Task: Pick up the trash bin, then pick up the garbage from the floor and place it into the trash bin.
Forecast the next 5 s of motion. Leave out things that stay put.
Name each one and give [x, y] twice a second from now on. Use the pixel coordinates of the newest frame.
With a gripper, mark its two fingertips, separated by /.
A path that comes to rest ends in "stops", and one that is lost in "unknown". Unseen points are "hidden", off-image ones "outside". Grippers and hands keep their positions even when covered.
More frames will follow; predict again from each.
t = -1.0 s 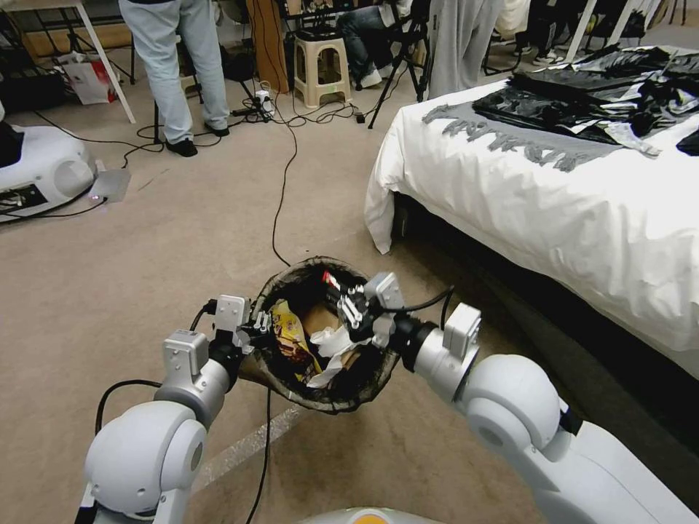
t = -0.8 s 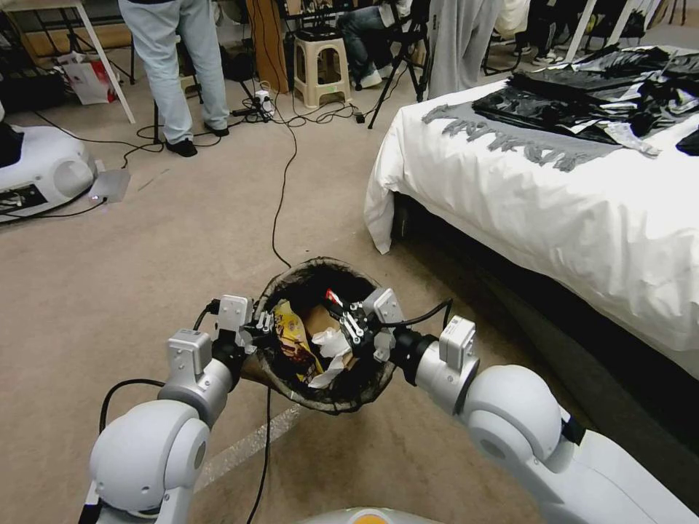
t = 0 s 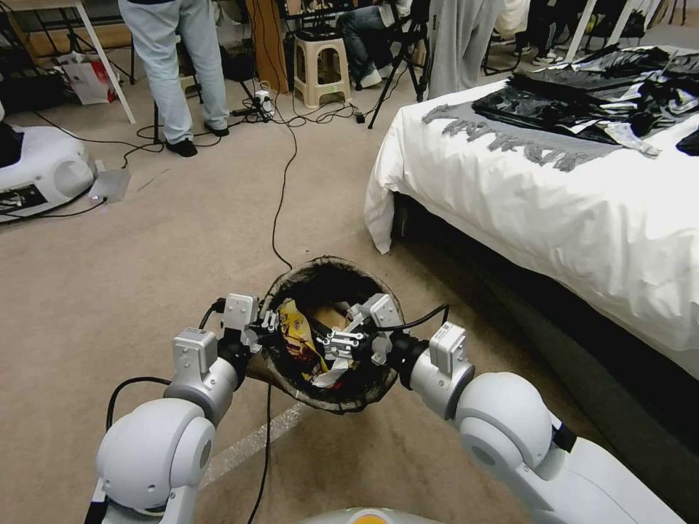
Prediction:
trash bin with black liner: [330, 335] [328, 334] [322, 333] [313, 333] [310, 334] [308, 330] [309, 329] [309, 329] [303, 341] [296, 357] [291, 372]
robot's left gripper: [275, 294]/[277, 295] [275, 294]/[277, 295] [266, 294]/[267, 295] [253, 296]/[254, 296] [250, 298]/[252, 298] [246, 295]/[248, 295] [247, 295]/[249, 295] [247, 294]/[249, 294] [248, 295]/[250, 295] [248, 308]/[250, 308] [234, 351]/[236, 351]
robot's right gripper: [345, 292]/[310, 319] [400, 246]/[351, 275] [506, 232]/[446, 246] [528, 290]/[465, 299] [542, 315]/[478, 322] [542, 316]/[478, 323] [545, 318]/[482, 324] [547, 318]/[484, 324] [547, 319]/[485, 324] stops

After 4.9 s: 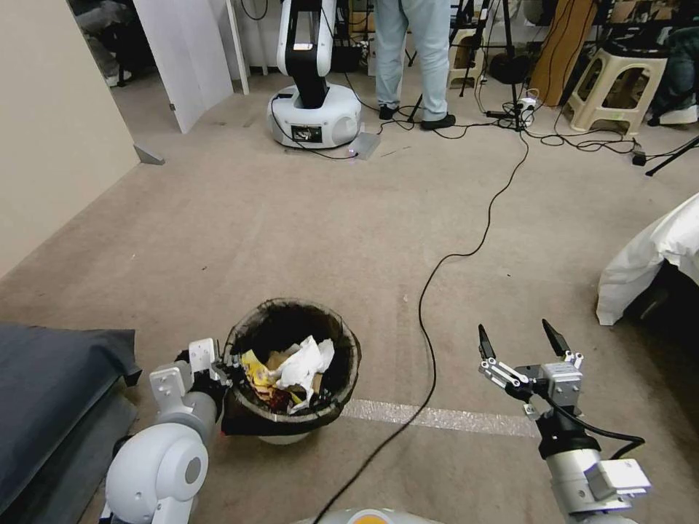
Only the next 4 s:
trash bin with black liner: [291, 370] [291, 382] [291, 389] [288, 390] [286, 390] stops
robot's left gripper: [234, 346]/[235, 346] [236, 367]/[237, 367] [237, 373]/[239, 372] [227, 372]/[246, 363] [211, 364]/[256, 347] [194, 331]/[246, 322] [163, 310]/[224, 307] [146, 336]/[212, 332] [146, 339]/[212, 335]
robot's right gripper: [543, 322]/[482, 327] [538, 325]/[477, 330] [537, 327]/[476, 332] [535, 326]/[475, 331] [536, 325]/[475, 330] [541, 323]/[479, 328] [549, 320]/[485, 320] [556, 326]/[491, 324] [558, 328]/[493, 326]

